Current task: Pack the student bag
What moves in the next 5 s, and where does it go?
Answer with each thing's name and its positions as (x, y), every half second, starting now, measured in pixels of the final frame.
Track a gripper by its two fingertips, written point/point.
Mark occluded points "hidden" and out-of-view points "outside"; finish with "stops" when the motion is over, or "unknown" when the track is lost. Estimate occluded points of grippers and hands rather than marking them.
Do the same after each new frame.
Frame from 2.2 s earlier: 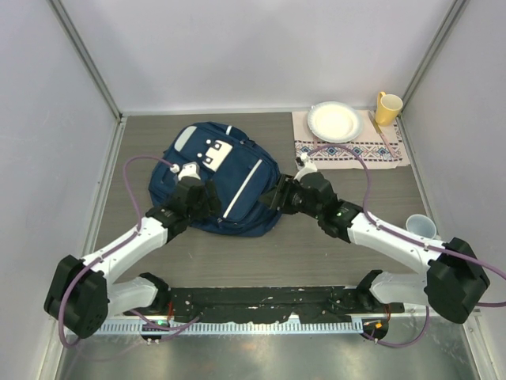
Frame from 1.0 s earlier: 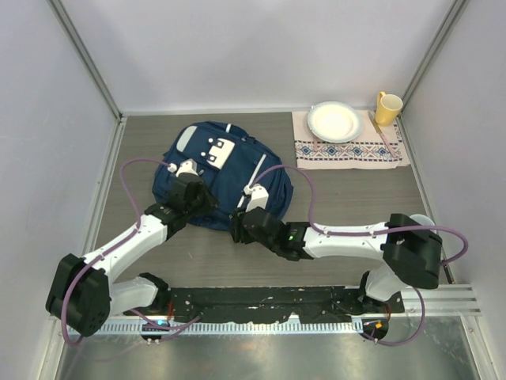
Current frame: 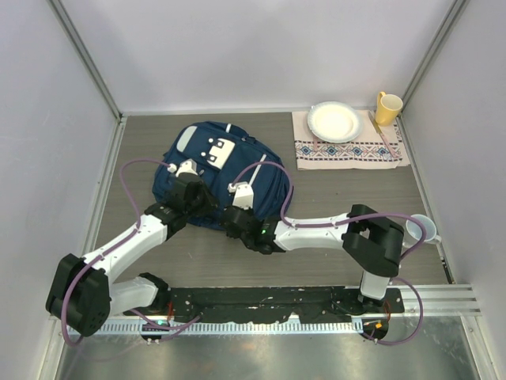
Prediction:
navy blue backpack: (221, 177) (221, 177) (222, 178) (225, 180) (227, 182) (231, 185) (230, 186) (230, 187) (224, 189) (218, 191) (225, 192)
robot's left gripper: (217, 202)/(218, 201) (218, 202)/(219, 202) (221, 200)/(222, 200) (220, 201)/(221, 201) (219, 204)/(220, 204) (209, 218)/(224, 207) (235, 226)/(247, 210) (244, 215)/(247, 207) (235, 214)/(235, 214) (216, 223)/(216, 223) (215, 220)/(215, 220)
robot's right gripper: (229, 222)/(237, 220) (232, 221)/(232, 221) (243, 218)/(243, 218) (259, 219)/(259, 219) (268, 215)/(269, 215) (270, 218)/(270, 218) (270, 218)/(271, 218) (273, 218)/(273, 218) (268, 220)/(268, 220) stops

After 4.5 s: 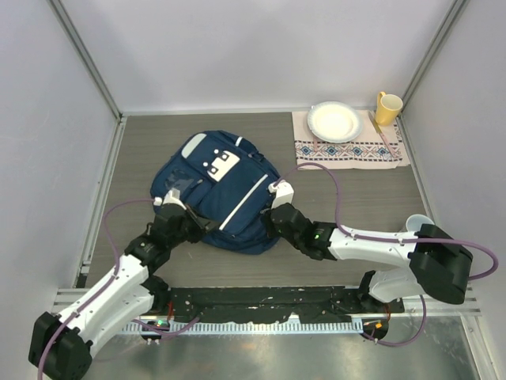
navy blue backpack: (218, 192) (226, 192) (229, 191) (229, 191) (228, 190) (226, 189) (221, 191) stops
robot's left gripper: (217, 223)/(217, 223) (214, 219)/(214, 219) (202, 213)/(215, 200) (211, 229)/(222, 212) (219, 226)/(225, 210) (217, 218)/(217, 217) (201, 219)/(201, 219) (198, 222)/(208, 203) (215, 237)/(225, 216) (236, 224)/(243, 206) (235, 220)/(239, 204)
robot's right gripper: (265, 217)/(265, 217) (265, 222)/(265, 222) (261, 222)/(262, 222) (261, 220)/(261, 219) (261, 220)/(262, 220) (263, 217)/(264, 217) (272, 207)/(272, 207) stops

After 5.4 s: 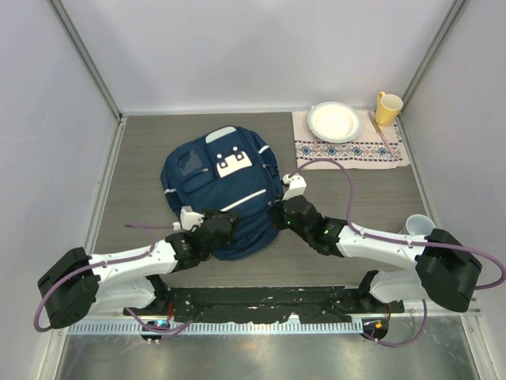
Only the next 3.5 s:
navy blue backpack: (223, 192) (223, 195) (219, 200) (220, 197) (234, 188) stops
robot's left gripper: (235, 221)/(238, 212) (228, 215)/(228, 215) (203, 226)/(203, 226) (204, 229)/(218, 218) (192, 204)/(219, 196) (154, 200)/(177, 184) (148, 210)/(171, 192) (145, 211)/(167, 193)
robot's right gripper: (270, 211)/(270, 211) (268, 216)/(268, 216) (254, 215)/(254, 215) (267, 202)/(267, 202) (281, 197)/(282, 197) (287, 192)/(309, 194) (330, 182)/(351, 194) (351, 191)/(375, 201)

